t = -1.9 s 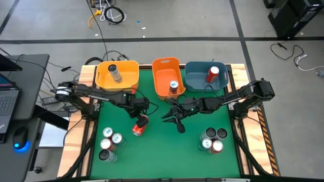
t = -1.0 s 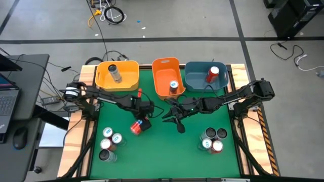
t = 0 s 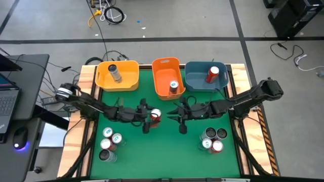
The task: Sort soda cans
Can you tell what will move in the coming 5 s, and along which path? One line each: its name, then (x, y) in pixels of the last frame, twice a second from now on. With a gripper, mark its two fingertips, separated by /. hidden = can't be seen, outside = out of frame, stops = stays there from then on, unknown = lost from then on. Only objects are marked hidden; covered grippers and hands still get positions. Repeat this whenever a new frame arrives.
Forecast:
red soda can: (155, 118) (157, 122) (158, 123) (158, 123) (156, 122) (154, 120) (154, 120) (154, 120) (154, 121) (158, 113) (167, 100)
robot's left gripper: (159, 109)/(160, 120) (161, 113)/(162, 124) (163, 114)/(163, 125) (163, 114)/(164, 127) (159, 112)/(159, 125) (152, 111)/(152, 123) (142, 120)/(142, 125) (137, 125)/(137, 125) stops
robot's right gripper: (167, 116)/(167, 114) (158, 115)/(158, 115) (157, 118)/(157, 118) (157, 119)/(157, 119) (156, 118)/(156, 118) (155, 117)/(155, 117) (155, 124)/(156, 117) (154, 124)/(157, 111) (149, 126)/(152, 114) (149, 124)/(152, 115) (157, 107)/(161, 98)

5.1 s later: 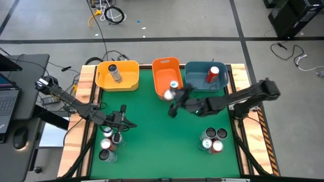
red soda can: (169, 97) (194, 75) (195, 74) stops
robot's right gripper: (164, 97)/(170, 88) (190, 72)/(200, 69) (194, 71)/(202, 69) (192, 68)/(200, 67) (192, 67)/(203, 66) (189, 67)/(200, 64) (188, 72)/(194, 67) (179, 98)/(180, 94) (181, 131)/(182, 122) (198, 150)/(197, 137) (202, 152)/(201, 139)

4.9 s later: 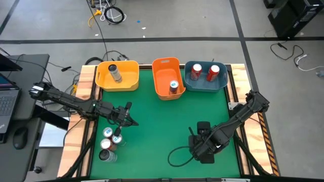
robot's right gripper: (201, 151)/(200, 138) (207, 151)/(204, 139) (208, 149)/(206, 141) (199, 152)/(197, 143) (174, 107)/(176, 99) (170, 91)/(173, 84) (168, 91)/(169, 84) (167, 91)/(168, 85) (164, 91)/(165, 83) (164, 91)/(166, 83) (162, 87)/(164, 78)

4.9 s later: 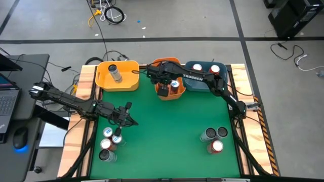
robot's right gripper: (163, 87)/(165, 78) (160, 85)/(162, 76) (161, 85)/(163, 79) (164, 90)/(166, 84) (162, 92)/(164, 85) (162, 92)/(164, 84) (162, 90)/(165, 80) (165, 91)/(167, 81) (182, 108)/(182, 107) (200, 132)/(201, 126) (208, 140)/(210, 128)

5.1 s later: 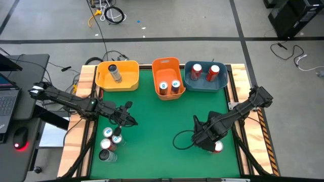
silver can with black top: hidden (192, 133) (183, 128) (169, 120) (159, 115) (157, 114) stops
robot's left gripper: (138, 124)/(138, 125) (138, 124)/(138, 125) (138, 124)/(138, 125) (138, 124)/(138, 125) (137, 124)/(137, 125) (137, 125)/(137, 125) (138, 124)/(138, 125) (141, 115)/(140, 118) (144, 114)/(144, 116) (146, 115)/(146, 115) (144, 109)/(144, 113)
robot's right gripper: (208, 139)/(211, 127) (205, 139)/(207, 130) (178, 123)/(180, 115) (162, 112)/(163, 103) (163, 117)/(164, 109) (157, 118)/(158, 106) (156, 117)/(156, 107) (157, 114)/(157, 103) (166, 108)/(166, 105) (164, 113)/(164, 113) (164, 111)/(164, 111)

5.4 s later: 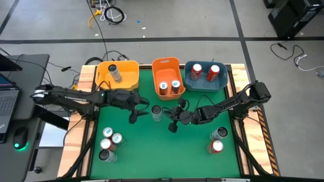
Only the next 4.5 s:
robot's left gripper: (149, 104)/(149, 113) (157, 104)/(156, 114) (158, 107)/(157, 117) (149, 93)/(150, 102) (123, 67)/(129, 75) (104, 72)/(112, 77) (103, 76)/(110, 79) (105, 78)/(112, 81) (107, 80)/(114, 83) (106, 80)/(113, 83)

